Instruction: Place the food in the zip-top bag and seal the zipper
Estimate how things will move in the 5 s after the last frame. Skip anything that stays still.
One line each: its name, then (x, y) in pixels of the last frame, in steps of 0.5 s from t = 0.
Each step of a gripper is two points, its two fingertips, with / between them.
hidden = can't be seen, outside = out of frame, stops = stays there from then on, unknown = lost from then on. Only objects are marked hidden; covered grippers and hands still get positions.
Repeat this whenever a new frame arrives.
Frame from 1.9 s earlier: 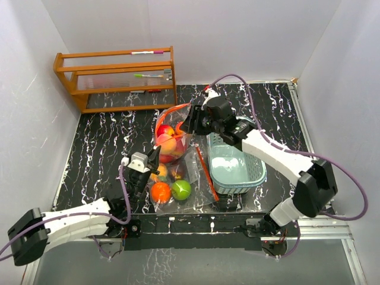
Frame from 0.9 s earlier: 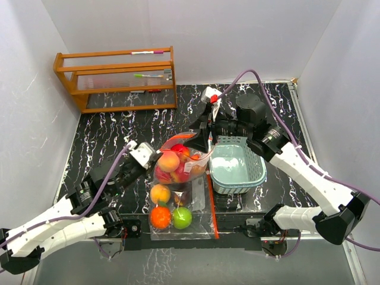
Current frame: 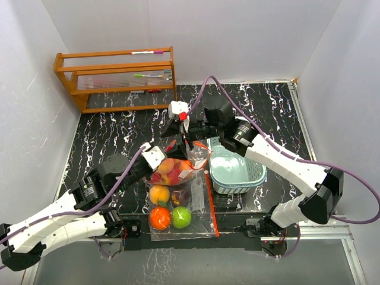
zip-top bag of peaches and red apples: (178, 163) (176, 165) (173, 167) (173, 168) stops
robot's left gripper: (165, 153)/(166, 155) (158, 153)/(160, 155) (157, 154)/(158, 156) (157, 154)/(158, 156) (155, 154)/(156, 155) (155, 154)/(156, 156) (154, 155)/(155, 157) (152, 155)/(154, 156) (153, 155)/(154, 156) (153, 157)/(155, 159) (155, 156)/(156, 158)
robot's right gripper: (161, 155)/(160, 136) (161, 158)/(158, 140) (159, 159)/(155, 144) (153, 160)/(149, 149) (149, 154)/(148, 152) (149, 155)/(147, 151) (149, 155)/(149, 153) (158, 157)/(158, 155) (161, 156)/(161, 146) (161, 164)/(160, 141) (159, 165)/(158, 144)

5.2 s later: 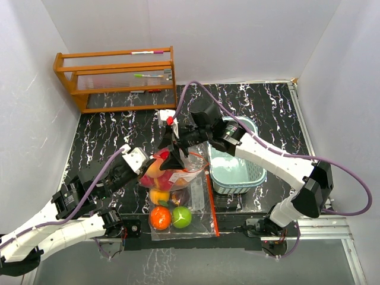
zip-top bag of peaches and red apples: (172, 169) (171, 169) (164, 163) (155, 154) (161, 141) (161, 141) stops
robot's left gripper: (155, 156)/(157, 157) (155, 155)/(156, 157) (151, 159)/(156, 164) (154, 160)/(157, 163) (138, 148)/(145, 152) (138, 136)/(161, 149) (127, 108)/(149, 109) (130, 120)/(143, 115) (130, 126)/(142, 121) (134, 124)/(144, 122) (137, 123)/(145, 121)
robot's right gripper: (159, 168)/(157, 148) (158, 158)/(158, 153) (158, 156)/(158, 152) (159, 158)/(160, 150) (165, 156)/(170, 146) (173, 148)/(188, 138) (182, 128)/(202, 121) (190, 135)/(210, 127) (192, 133)/(212, 124) stops

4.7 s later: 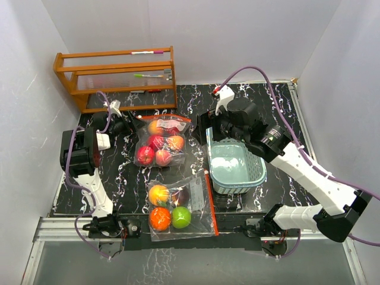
zip-top bag of peaches and red apples: (161, 140) (159, 137) (158, 133) (152, 123) (153, 122) (154, 128) (157, 131) (159, 133) stops
robot's left gripper: (136, 125)/(145, 123) (141, 125)/(144, 124) (144, 118)/(144, 118) (143, 100)/(143, 100) (151, 101)/(150, 101) (148, 101)/(148, 101) (152, 103)/(152, 104) (155, 106)/(155, 107) stops
robot's right gripper: (192, 133)/(212, 124) (193, 134)/(212, 125) (193, 134)/(213, 125) (184, 131)/(197, 115) (170, 112)/(179, 93) (164, 110)/(172, 93) (159, 102)/(166, 81) (155, 109)/(158, 91) (155, 106)/(157, 93) (154, 108)/(154, 100) (153, 107)/(154, 97)

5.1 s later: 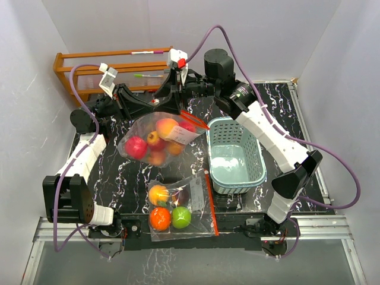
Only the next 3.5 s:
zip-top bag of peaches and red apples: (160, 134) (161, 132) (159, 135) (154, 133) (153, 130) (152, 128) (154, 126) (155, 123)
robot's left gripper: (156, 108)/(156, 109) (156, 108)/(156, 109) (156, 109)/(156, 110) (157, 108)/(156, 109) (156, 104)/(156, 105) (155, 98)/(155, 99) (154, 96)/(154, 96) (154, 93)/(154, 93)
robot's right gripper: (153, 108)/(154, 96) (154, 101)/(154, 98) (156, 102)/(157, 100) (166, 107)/(167, 105) (182, 117)/(183, 116) (197, 135)/(198, 133) (201, 138)/(202, 137) (199, 138)/(214, 128)

